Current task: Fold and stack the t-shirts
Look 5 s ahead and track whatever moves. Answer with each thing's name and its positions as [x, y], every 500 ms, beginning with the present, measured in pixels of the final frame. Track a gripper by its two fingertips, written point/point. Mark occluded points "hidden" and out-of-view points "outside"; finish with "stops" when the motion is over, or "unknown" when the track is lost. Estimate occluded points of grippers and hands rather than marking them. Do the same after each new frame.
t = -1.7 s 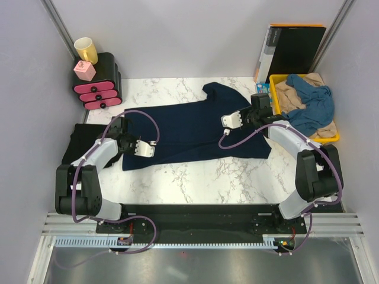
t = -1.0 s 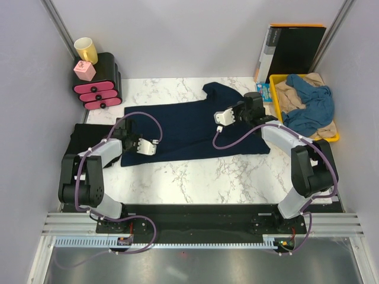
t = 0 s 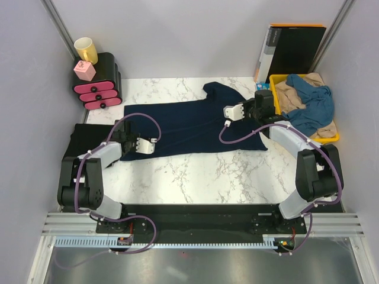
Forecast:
navy blue t-shirt: [197, 124] [198, 124] [198, 123] [199, 122] [200, 122] [198, 118] [184, 70] [189, 65] [187, 114] [196, 142] [197, 139]
robot's left gripper: [124, 139]/[124, 139] [122, 133]/[122, 133] [119, 132]/[119, 132] [113, 145]/[113, 145] [118, 138]/[118, 138] [122, 115]/[122, 115] [104, 38]/[104, 38] [102, 54]/[102, 54] [127, 165]/[127, 165] [123, 175]/[123, 175] [123, 159]/[123, 159]
robot's right gripper: [251, 99]/[251, 99] [254, 106]/[254, 106] [275, 124]/[275, 124] [284, 129]/[284, 129] [281, 114]/[281, 114] [275, 89]/[275, 89] [279, 19]/[279, 19] [309, 14]/[309, 14] [274, 130]/[274, 130] [278, 139]/[278, 139] [267, 119]/[267, 119]

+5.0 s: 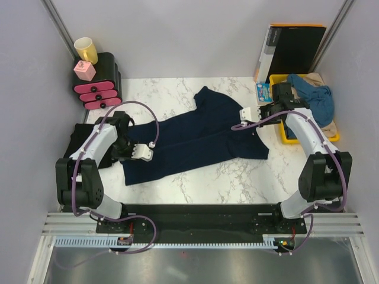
navy blue t-shirt: [197, 138] [194, 135] [210, 59] [220, 70] [209, 115] [207, 104] [192, 83] [200, 95] [194, 44] [189, 63] [194, 109]
robot's left gripper: [122, 160]/[122, 160] [119, 146]/[119, 146] outside [118, 22]/[118, 22] [131, 115]/[131, 115] [113, 91]/[113, 91] [80, 40]/[80, 40] [107, 51]/[107, 51] [105, 6]/[105, 6] [97, 30]/[97, 30] [131, 150]/[131, 150]
robot's right gripper: [267, 117]/[267, 117] [252, 97]/[252, 97] [286, 10]/[286, 10] [312, 22]/[312, 22] [273, 121]/[273, 121] [305, 69]/[305, 69] [342, 5]/[342, 5] [312, 15]/[312, 15] outside [325, 8]/[325, 8] [275, 133]/[275, 133]

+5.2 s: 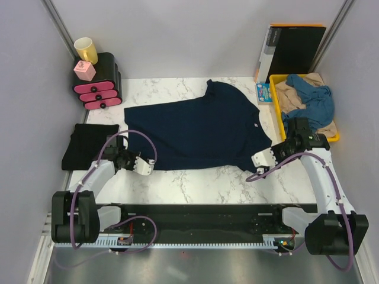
navy blue t-shirt: [200, 131] [199, 130] [198, 129] [198, 128] [198, 126] [197, 125] [197, 124] stops
robot's left gripper: [129, 156]/[129, 156] [126, 167]/[126, 167] [125, 157]/[125, 157] [126, 154]/[126, 154] [125, 145]/[125, 145] [125, 145]/[125, 145] [125, 146]/[125, 146] [125, 141]/[124, 148] [117, 119]/[120, 137] [126, 125]/[127, 144] [133, 150]/[133, 150]
robot's right gripper: [276, 154]/[276, 154] [273, 150]/[273, 150] [258, 126]/[258, 126] [254, 117]/[254, 117] [253, 111]/[253, 111] [251, 110]/[251, 110] [248, 102]/[248, 102] [243, 103]/[241, 97] [254, 104]/[253, 92] [260, 133]/[260, 130] [253, 142]/[253, 142]

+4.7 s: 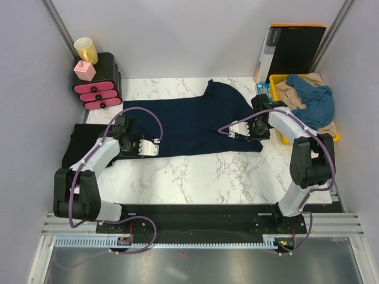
navy blue t-shirt: [194, 124] [194, 124] [194, 124] [196, 124] [202, 126] stops
robot's left gripper: [131, 143]/[130, 151] [133, 150]/[133, 150] [133, 153]/[133, 153] [133, 152]/[133, 152] [139, 160]/[139, 160] [140, 161]/[140, 161] [147, 137]/[147, 137] [145, 131]/[145, 131] [142, 131]/[142, 131] stops
robot's right gripper: [259, 140]/[259, 140] [250, 143]/[250, 143] [250, 148]/[250, 148] [259, 146]/[259, 146] [262, 152]/[262, 152] [263, 158]/[262, 152] [246, 126]/[246, 120] [236, 134]/[236, 129] [237, 143]/[236, 137] [236, 140]/[236, 138] [234, 136]/[234, 136]

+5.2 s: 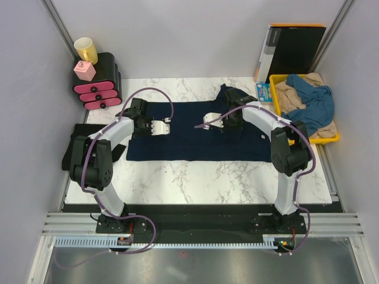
robot's right gripper: [232, 129]/[232, 129] [235, 139]/[234, 133] [236, 140]/[235, 135] [236, 142]/[235, 137] [237, 145]/[237, 139] [236, 141]/[236, 141] [236, 136]/[236, 136] [236, 134]/[236, 134] [235, 129]/[235, 129] [226, 120]/[226, 120] [222, 120]/[222, 119]

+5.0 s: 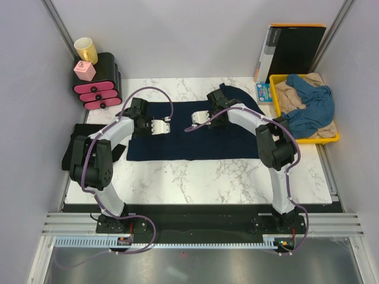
navy blue t-shirt: [204, 127] [204, 127] [204, 127] [204, 127] [204, 127] [204, 127] [204, 127] [204, 129] [202, 136] [203, 147] [203, 147]
robot's left gripper: [142, 131]/[142, 131] [142, 131]/[142, 131] [145, 134]/[145, 134] [146, 108]/[146, 111] [145, 107]/[148, 119] [154, 141]/[151, 159] [156, 145]/[152, 163] [157, 144]/[155, 151] [152, 166]/[152, 166] [153, 167]/[146, 185] [154, 142]/[148, 161]
robot's right gripper: [222, 121]/[221, 117] [221, 112]/[221, 112] [243, 123]/[243, 123] [241, 106]/[246, 99] [243, 115]/[246, 110] [252, 145]/[251, 136] [250, 162]/[248, 153] [247, 158]/[246, 156] [248, 161]/[248, 161] [254, 178]/[251, 170] [242, 140]/[242, 140]

